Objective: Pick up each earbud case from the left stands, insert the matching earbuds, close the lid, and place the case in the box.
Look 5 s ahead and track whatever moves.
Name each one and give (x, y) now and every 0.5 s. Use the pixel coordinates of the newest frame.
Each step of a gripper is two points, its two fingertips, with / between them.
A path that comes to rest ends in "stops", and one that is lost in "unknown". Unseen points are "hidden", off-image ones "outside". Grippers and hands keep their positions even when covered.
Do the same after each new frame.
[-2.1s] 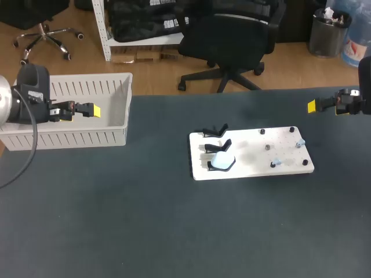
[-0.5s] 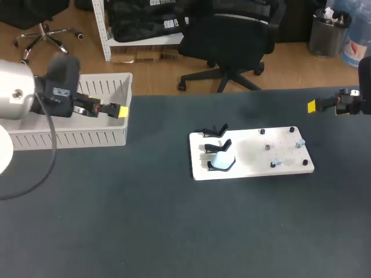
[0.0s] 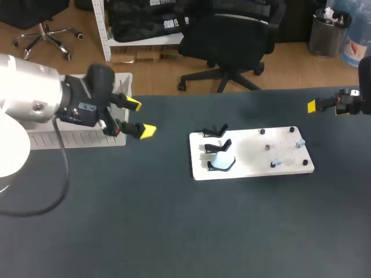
robot's left gripper: (139, 107)/(152, 130) (161, 120)/(162, 149) (180, 135)/(179, 161) (194, 144)/(194, 170) (207, 149)/(207, 164) (211, 153)/(212, 165) (216, 156)/(216, 168) (218, 157)/(219, 168) (219, 157)/(220, 168) stops

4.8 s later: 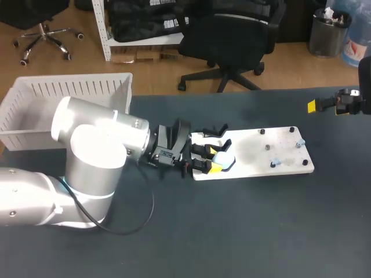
light blue earbud case: (223, 160) (223, 160) (216, 145) (211, 136) (212, 136) (220, 137) (225, 136) (231, 137) stops
robot's left gripper: (221, 159)/(221, 167) (220, 158)/(221, 165) (218, 137)/(218, 144) (210, 135)/(211, 142) (211, 135)/(211, 142) (219, 135)/(219, 143) (225, 135)/(225, 142) (230, 135)/(230, 143) stops
robot's right gripper: (311, 109)/(337, 111) (311, 109)/(337, 111) (311, 109)/(337, 111) (311, 109)/(337, 111) (311, 109)/(337, 111) (304, 116)/(329, 115) (296, 128)/(320, 124) (288, 136)/(312, 130) (271, 144)/(295, 136) (255, 148)/(280, 142) (240, 147)/(266, 142)

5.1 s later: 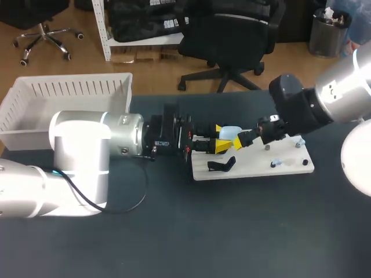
light blue earbud case: (231, 136) (231, 136) (231, 136) (231, 135) (230, 134) (226, 136) (223, 138) stops
robot's left gripper: (231, 134)/(231, 142) (231, 134)/(231, 142) (231, 134)/(231, 142) (231, 134)/(231, 142) (231, 134)/(231, 142) (226, 138)/(226, 146) stops
robot's right gripper: (238, 147)/(264, 142) (234, 144)/(259, 140) (232, 142)/(258, 139) (233, 136)/(260, 134) (247, 120)/(274, 113) (286, 120)/(314, 110) (295, 137)/(322, 123) (300, 144)/(316, 135) (298, 146)/(311, 139) (299, 146)/(310, 140) (300, 146)/(309, 141)

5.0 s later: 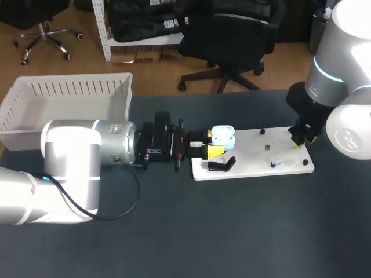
light blue earbud: (301, 142) hidden hidden hidden (278, 131) (263, 131) (244, 131) (237, 128) (235, 127) (229, 128) (228, 132)
robot's right gripper: (300, 146)/(309, 141) (301, 147)/(309, 142) (302, 145)/(306, 143) (300, 140)/(304, 137) (284, 137)/(290, 135) (249, 135)/(256, 133) (241, 133)/(248, 132) (237, 129)/(244, 130) (236, 129)/(243, 131) (231, 125)/(237, 127) (230, 131)/(236, 134)

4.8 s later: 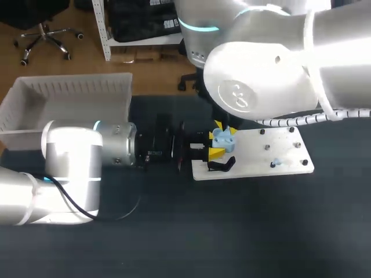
light blue earbud: (227, 130) (229, 134) (229, 135) (229, 136) (228, 137) (228, 138) (228, 139) (229, 139) stops
robot's right gripper: (228, 131)/(235, 133) (230, 134)/(236, 137) (231, 136)/(237, 139) (230, 137)/(236, 140) (229, 137)/(235, 140) (229, 137)/(235, 140) (230, 140)/(236, 143) (222, 135)/(234, 141) (258, 132)/(274, 137) (287, 153)/(304, 157) (286, 164)/(303, 168)

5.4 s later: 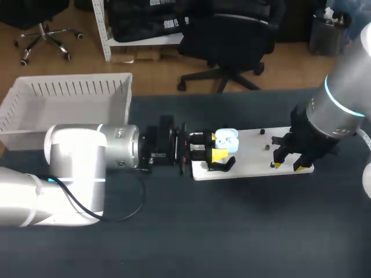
light blue earbud: (277, 162) (277, 162) (277, 162) (277, 162) (278, 160) (280, 157) (279, 149) (277, 138) (270, 130) (247, 129) (233, 128)
robot's right gripper: (280, 167)/(295, 169) (278, 161)/(291, 164) (277, 161)/(289, 163) (275, 163)/(284, 165) (276, 164)/(282, 165) (276, 160)/(282, 161) (285, 149)/(292, 151) (282, 129)/(289, 130) (270, 131)/(278, 131) (257, 130)/(264, 129) (218, 131)/(225, 129)

